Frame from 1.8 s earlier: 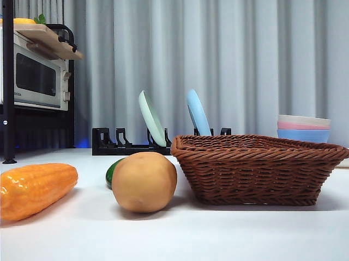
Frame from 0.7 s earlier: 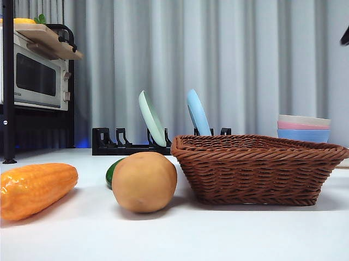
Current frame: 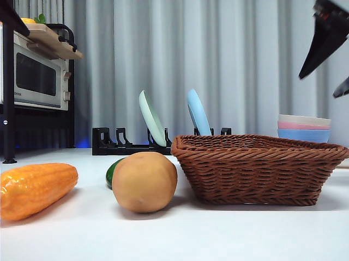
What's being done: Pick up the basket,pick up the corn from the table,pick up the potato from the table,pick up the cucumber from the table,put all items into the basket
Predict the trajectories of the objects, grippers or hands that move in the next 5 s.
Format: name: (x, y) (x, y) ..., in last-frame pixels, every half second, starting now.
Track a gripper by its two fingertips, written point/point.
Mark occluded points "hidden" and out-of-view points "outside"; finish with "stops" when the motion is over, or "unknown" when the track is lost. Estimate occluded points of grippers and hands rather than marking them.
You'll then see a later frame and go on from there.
brown wicker basket: (259, 169) (261, 169) (265, 143) (275, 75) (280, 40) (281, 39) (277, 68) (268, 89) (249, 86) (228, 63) (202, 31)
green cucumber: (129, 173) (129, 173) (129, 173) (129, 173) (129, 173) (129, 173) hidden hidden (232, 63) (232, 76) hidden
left gripper: (0, 59)/(29, 35) (1, 62)/(32, 36) (16, 67)/(48, 40) (63, 97)/(95, 78) (109, 161)/(139, 157) (113, 173)/(136, 167) outside outside (217, 69)/(247, 63) (210, 80)/(262, 66) outside
right gripper: (300, 78)/(334, 96) (286, 129)/(307, 138) (281, 132)/(292, 135) (298, 52)/(307, 57) (316, 10)/(324, 15) (315, 10)/(324, 15) (302, 44)/(311, 49) (285, 70)/(294, 74) (264, 66)/(273, 70) (253, 48)/(263, 51) (241, 22)/(252, 24)

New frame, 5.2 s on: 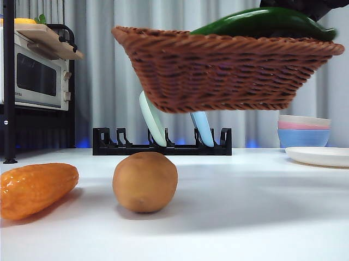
brown wicker basket: (225, 69) (235, 77) (267, 55) (289, 95) (286, 80) (286, 81) (287, 92) (258, 86) (253, 84) (245, 82) (266, 79)
green cucumber: (258, 29) (276, 43) (308, 42) hidden hidden hidden hidden hidden hidden (308, 68) (311, 73)
orange-yellow corn cob: (34, 190) (34, 190) (34, 190) (34, 190) (34, 190) (33, 190) (58, 36) (169, 3) (195, 43) hidden (236, 64)
left gripper: outside outside outside outside (5, 128)/(63, 125) (27, 183)/(79, 184) (44, 36)/(100, 34) outside (195, 61)/(236, 55) outside (76, 27)/(133, 1)
right gripper: (252, 50)/(263, 54) (255, 57)/(265, 61) (298, 59)/(309, 63) (316, 93)/(327, 97) (312, 77)/(323, 81) (312, 78)/(323, 82) (309, 82)/(320, 86) (278, 77)/(289, 81) (274, 75)/(285, 79) (264, 71)/(275, 75) (282, 65)/(292, 70)

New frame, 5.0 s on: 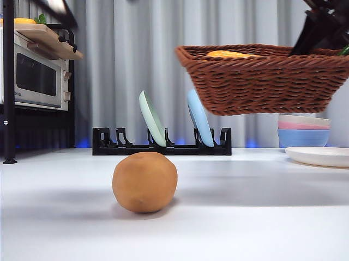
brown wicker basket: (267, 79) (279, 80) (281, 82) (249, 73) (233, 71) (236, 90) (210, 156) (215, 169) stops
green cucumber: (311, 73) hidden hidden (305, 57) (303, 56) (299, 68) (255, 145) (255, 163) stops
orange-yellow corn cob: (236, 64) (252, 65) (254, 67) hidden hidden hidden (191, 145) (195, 156) stops
round tan potato: (145, 182) (146, 180) (149, 87) (180, 13) hidden hidden (191, 133) (194, 148) stops
left gripper: (76, 27)/(133, 1) (123, 177)/(189, 174) (114, 91)/(197, 81) outside (177, 59)/(216, 54) (165, 5)/(215, 0) outside outside outside outside outside
right gripper: (283, 65)/(293, 70) (301, 66)/(310, 71) (304, 68)/(313, 73) (273, 66)/(284, 70) (258, 64)/(269, 68) (256, 77)/(267, 81) (235, 137)/(247, 142) (239, 125)/(275, 136) (263, 38)/(285, 52) (305, 38)/(316, 42) (317, 38)/(326, 38)

